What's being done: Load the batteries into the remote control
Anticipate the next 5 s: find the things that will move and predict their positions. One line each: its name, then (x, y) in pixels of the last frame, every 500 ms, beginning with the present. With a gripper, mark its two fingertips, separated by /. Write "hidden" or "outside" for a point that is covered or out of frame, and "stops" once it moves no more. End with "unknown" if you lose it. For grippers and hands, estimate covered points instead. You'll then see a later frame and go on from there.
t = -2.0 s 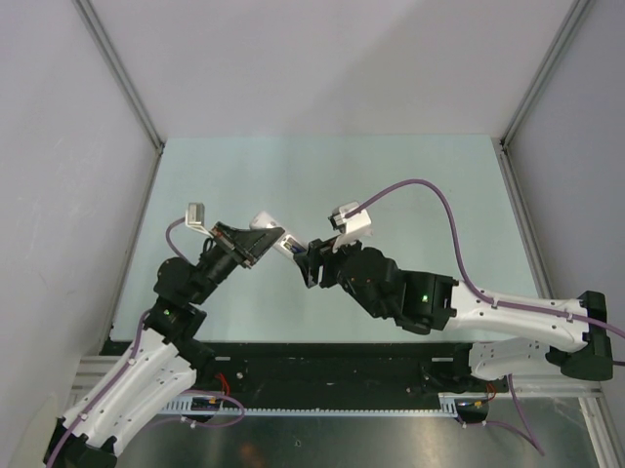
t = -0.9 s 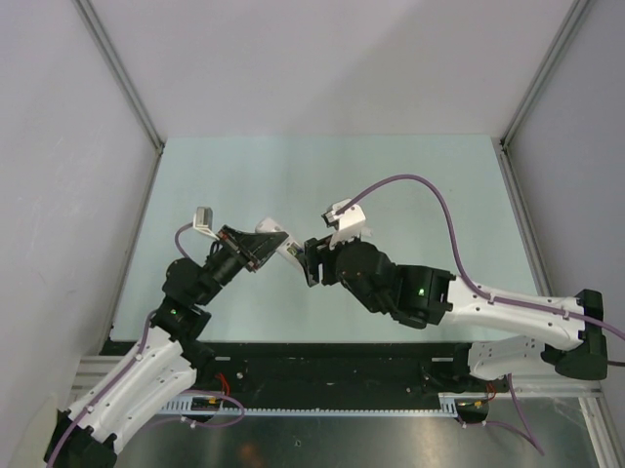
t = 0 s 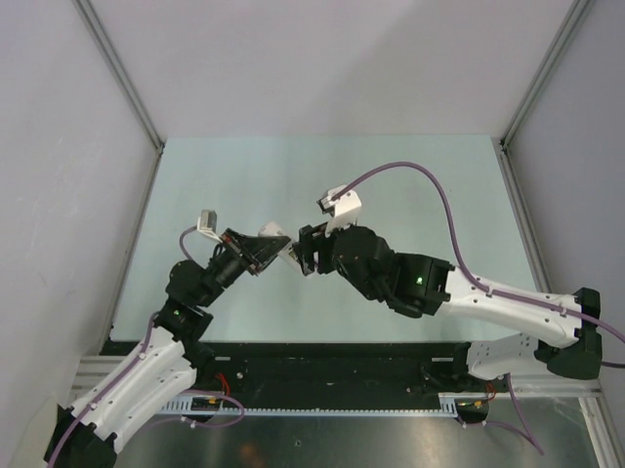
white remote control: (287, 250) (300, 259) (301, 261) (296, 257) (285, 259) (280, 264) stops
blue and purple battery: (302, 260) (321, 274) (331, 286) (328, 309) (328, 307) (326, 306) hidden hidden hidden hidden hidden
green battery: (296, 259) (307, 269) (307, 270) (303, 266) (293, 269) (289, 276) (290, 276) stops
robot's left gripper: (288, 238)/(288, 237) (297, 246)/(298, 245) (300, 248)/(300, 247) (294, 244)/(294, 243) (280, 246)/(281, 246) (279, 251)/(279, 251) (280, 251)/(280, 251) (280, 251)/(280, 251) stops
robot's right gripper: (295, 243)/(321, 232) (311, 237)/(334, 225) (327, 253)/(348, 241) (358, 256)/(379, 252) (324, 301)/(341, 291) (320, 304)/(332, 292) (328, 307)/(335, 300) (333, 299)/(333, 299) (343, 272)/(343, 272) (329, 276)/(329, 276) (330, 273)/(331, 270)

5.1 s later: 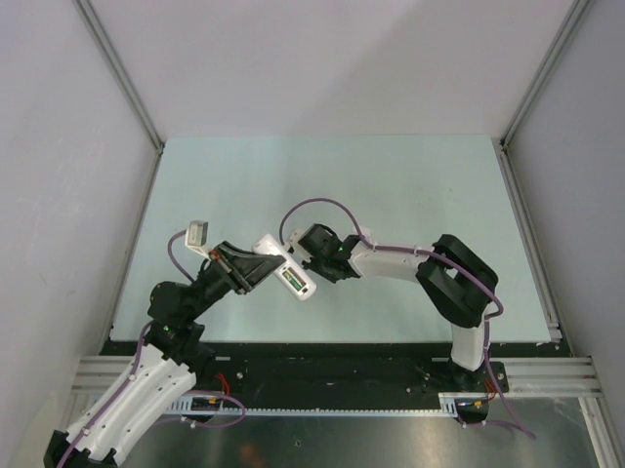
robot's right gripper: (330, 273)/(333, 267) (327, 268)/(343, 248) (340, 249)/(354, 248) (351, 276)/(351, 276) (343, 270)/(358, 273) (321, 248)/(350, 258) (332, 262)/(358, 271) (331, 259)/(353, 265) (333, 259)/(348, 262) (334, 260)/(347, 262) (326, 261)/(336, 253)

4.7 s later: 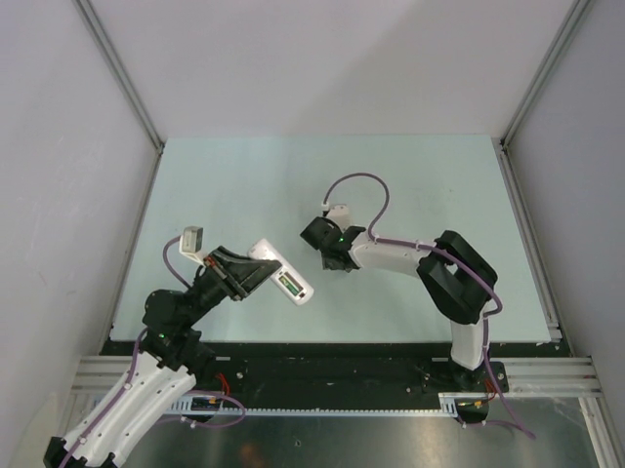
blue and purple battery: hidden hidden hidden hidden (328, 273) (328, 273) (323, 269) (304, 254) (290, 242) (280, 235) (271, 227)
robot's right gripper: (334, 261)/(347, 259) (320, 269)/(327, 258) (321, 276)/(326, 264) (319, 277)/(327, 260) (318, 219)/(349, 215) (327, 258)/(338, 264) (333, 271)/(342, 276) (326, 266)/(344, 275) (272, 228)/(292, 238) (283, 232)/(300, 241) (288, 232)/(302, 237)

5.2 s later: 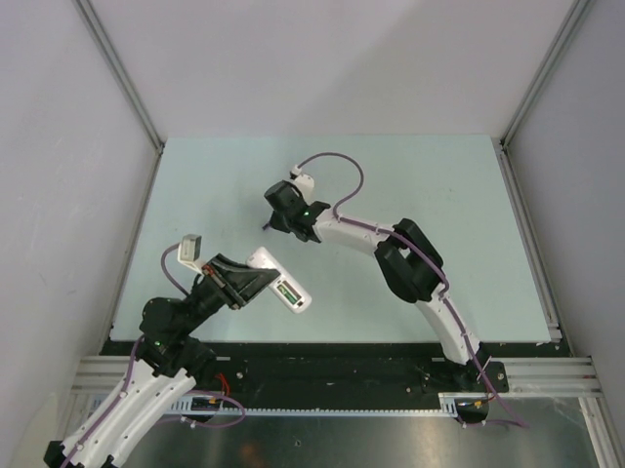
white remote control: (279, 280) (276, 276) (274, 272) (272, 271) (271, 271) (267, 274) stops
blue and purple battery: (268, 224) (271, 228) (276, 232) (288, 242) (298, 253) (302, 257) (298, 254) (296, 252) (295, 252) (298, 254) (302, 256)
green battery: (287, 293) (285, 289) (283, 285) (282, 284) (281, 285) (278, 287) (275, 290) stops
robot's left gripper: (279, 267)/(278, 268) (271, 261)/(271, 261) (272, 258)/(273, 259) (272, 259)/(272, 259) (270, 259)/(271, 260) (266, 261)/(266, 261) (263, 264)/(263, 265) stops
robot's right gripper: (275, 220)/(276, 220) (251, 203)/(251, 203) (268, 222)/(268, 222) (289, 233)/(289, 233) (296, 203)/(315, 209) (308, 248)/(320, 254) (308, 253)/(322, 261) (298, 248)/(312, 256) (299, 246)/(312, 253) (298, 246)/(310, 251) (307, 252)/(308, 252)

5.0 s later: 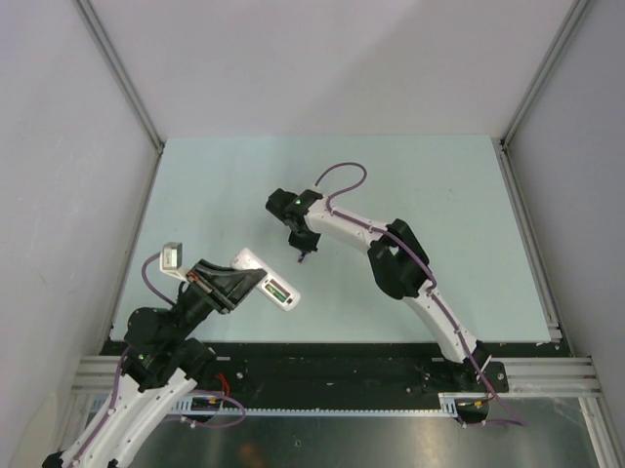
white remote control: (267, 279) (274, 276) (289, 266) (301, 256) (303, 256) (302, 256) (302, 256) (301, 257) (300, 256) (297, 254) (298, 259)
blue and purple battery: (303, 256) hidden hidden hidden hidden hidden hidden hidden hidden hidden (313, 271)
green battery: (276, 292) (283, 289) (297, 278) (310, 269) stops
robot's left gripper: (264, 266)/(264, 267) (268, 266)/(268, 267) (290, 254)/(291, 254) (306, 244)/(307, 244) (307, 244)/(308, 244) (306, 243)/(307, 244) (306, 244)/(307, 244) (306, 245)/(307, 245) (303, 244)/(304, 244) stops
robot's right gripper: (308, 252)/(308, 252) (340, 254)/(340, 254) (348, 233)/(348, 233) (323, 274)/(323, 274) (310, 261)/(310, 261) (312, 257)/(312, 257) (313, 257)/(313, 257) (314, 261)/(314, 261) (308, 258)/(308, 258) stops

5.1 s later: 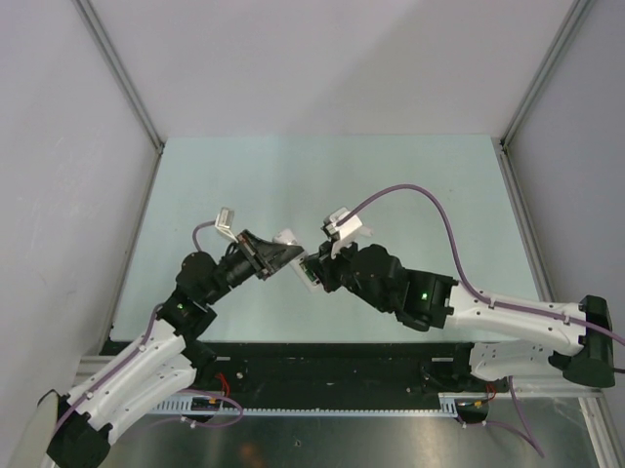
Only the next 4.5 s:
robot's left gripper: (300, 248)/(301, 247) (300, 253)/(300, 252) (299, 251)/(300, 250) (299, 250)/(299, 249) (299, 249)/(299, 248) (306, 248)/(306, 248) (309, 251)/(309, 250) (312, 247)/(312, 246) stops
robot's right gripper: (308, 258)/(308, 258) (307, 264)/(309, 262) (307, 265)/(312, 262) (308, 264)/(311, 262) (309, 263)/(312, 261) (315, 262)/(318, 261) (316, 248)/(319, 247) (309, 260)/(312, 258) (312, 256)/(315, 254) (315, 256)/(317, 255)

